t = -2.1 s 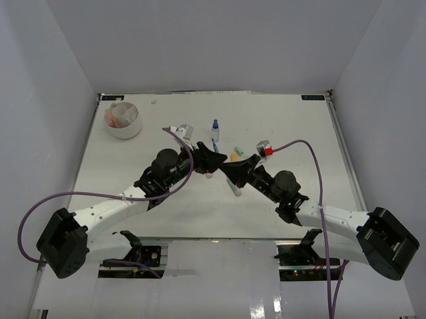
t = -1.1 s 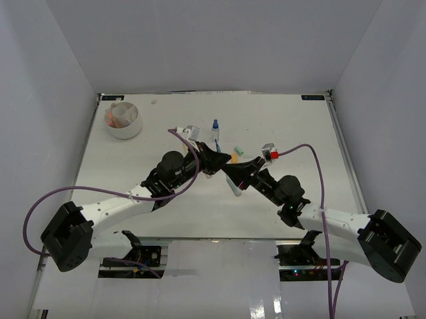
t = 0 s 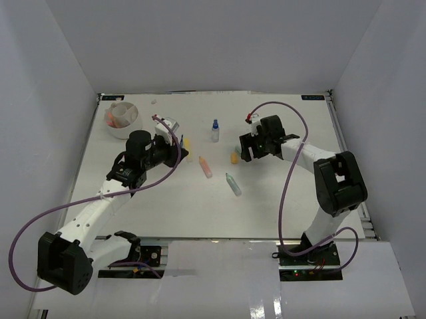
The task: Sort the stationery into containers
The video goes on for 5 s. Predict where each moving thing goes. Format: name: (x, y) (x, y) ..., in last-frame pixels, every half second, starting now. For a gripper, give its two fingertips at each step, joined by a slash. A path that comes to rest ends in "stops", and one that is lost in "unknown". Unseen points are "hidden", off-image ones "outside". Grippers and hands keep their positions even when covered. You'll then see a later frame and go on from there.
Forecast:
robot's right gripper: (242, 157)/(256, 151) (243, 162)/(252, 154) (244, 161)/(250, 156) (241, 166)/(247, 161) (242, 166)/(247, 162) (246, 164)/(252, 160) (252, 160)/(256, 157) (253, 159)/(257, 157) (248, 165)/(253, 163) (247, 157)/(252, 155) (245, 153)/(249, 152)

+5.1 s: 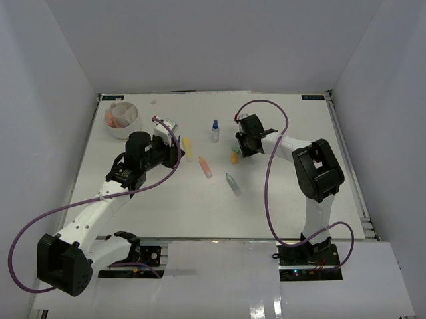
blue pen: (178, 142) (178, 142) (178, 142) (178, 142) (179, 143) (187, 145) (197, 141) (194, 143) (192, 145) stops
clear pen cap: hidden hidden hidden hidden hidden hidden (205, 118) (197, 123) (191, 129) (190, 133) (190, 132)
robot's left gripper: (182, 150)/(184, 151) (182, 150)/(184, 151) (182, 150)/(184, 151) (182, 151)/(184, 152) (183, 151)/(184, 152) (194, 154)/(195, 156) (205, 149)/(206, 150) (202, 151)/(203, 152) stops
robot's right gripper: (244, 153)/(249, 151) (244, 147)/(249, 146) (241, 149)/(245, 149) (241, 151)/(245, 151) (250, 159)/(251, 159) (231, 127)/(233, 126) (202, 115)/(203, 113) (191, 123)/(191, 122) (189, 127)/(190, 125) (189, 130)/(190, 129) (188, 130)/(188, 128)

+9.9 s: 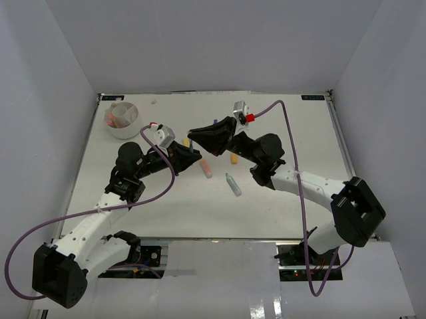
blue pen: (191, 148) (190, 150) (193, 146) (191, 148) (188, 152) (186, 158) (186, 167) (184, 162) (167, 145) hidden hidden
clear pen cap: (190, 135) (188, 140) (192, 136) (190, 138) (188, 143) (186, 149) (186, 159) (183, 152) (166, 137) hidden hidden
robot's left gripper: (200, 153)/(201, 155) (199, 153)/(200, 155) (202, 148)/(203, 150) (199, 150)/(200, 152) (194, 151)/(195, 153) (194, 162)/(195, 163) (194, 172)/(195, 174) (192, 170)/(193, 171) (175, 152)/(177, 152) (120, 121)/(122, 121) (103, 110)/(105, 109)
robot's right gripper: (188, 133)/(189, 131) (187, 137)/(188, 136) (190, 135)/(191, 133) (189, 138)/(190, 136) (184, 139)/(185, 138) (186, 148)/(186, 146) (187, 156)/(187, 155) (188, 170)/(191, 159) (203, 160)/(216, 141) (220, 175)/(235, 160) (223, 172)/(238, 158)

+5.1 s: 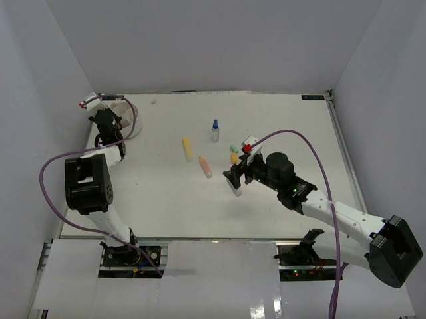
robot's left gripper: (105, 109)/(106, 108) (110, 110)/(112, 109) (111, 111)/(113, 110) (112, 112)/(115, 111) (112, 115)/(116, 113) (112, 116)/(116, 114) (112, 116)/(116, 114) (111, 111)/(116, 109) (103, 114)/(108, 111) (99, 114)/(104, 110) (100, 118)/(105, 114)

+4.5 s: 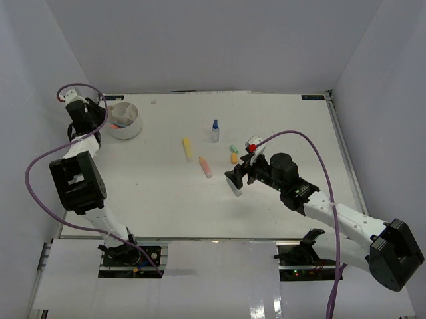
robot's left gripper: (98, 113)/(103, 109) (100, 118)/(105, 114) (97, 120)/(102, 115) (100, 122)/(104, 118) (100, 117)/(102, 115) (102, 116)/(103, 114) (110, 115)/(112, 114) (115, 114)/(117, 114) (116, 117)/(119, 116) (108, 115)/(122, 110) (124, 108)/(144, 105)

